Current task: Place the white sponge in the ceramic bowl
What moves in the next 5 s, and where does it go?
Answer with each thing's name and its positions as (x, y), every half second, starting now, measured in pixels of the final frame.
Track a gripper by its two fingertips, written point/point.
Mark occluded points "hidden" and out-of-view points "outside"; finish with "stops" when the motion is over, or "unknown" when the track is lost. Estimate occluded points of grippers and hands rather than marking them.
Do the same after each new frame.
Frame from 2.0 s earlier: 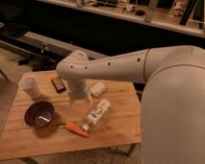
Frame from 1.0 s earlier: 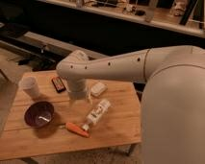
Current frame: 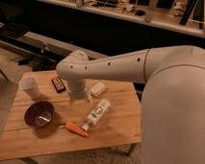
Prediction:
robot's right gripper: (73, 109)/(92, 106) (73, 108)/(92, 106) (72, 108)/(92, 106) (80, 90)/(99, 88) (86, 83)/(103, 83) (89, 83)/(106, 84) (88, 87)/(103, 89) (89, 89)/(105, 91) (90, 88)/(105, 91) (91, 90)/(106, 93) (92, 91)/(104, 93)

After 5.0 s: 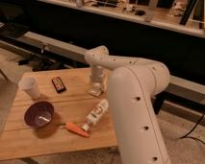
white sponge: (96, 88) (91, 88) (85, 87) (79, 88) (67, 95) (56, 101) (46, 108) (39, 111) (42, 111) stops
robot's right gripper: (92, 91)/(104, 93) (96, 90)/(98, 90) (89, 89)/(90, 89) (79, 92)/(81, 91) (70, 98)/(71, 97) (59, 105)/(60, 104) (47, 109)/(48, 109) (41, 112)/(42, 111) (41, 117)/(50, 109) (37, 119)/(53, 106) (35, 119)/(52, 106)

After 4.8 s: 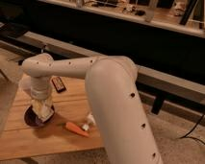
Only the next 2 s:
robot's right gripper: (35, 119)/(52, 106) (34, 117)/(52, 104) (48, 98)/(66, 87) (58, 91)/(77, 80) (58, 91)/(77, 80)

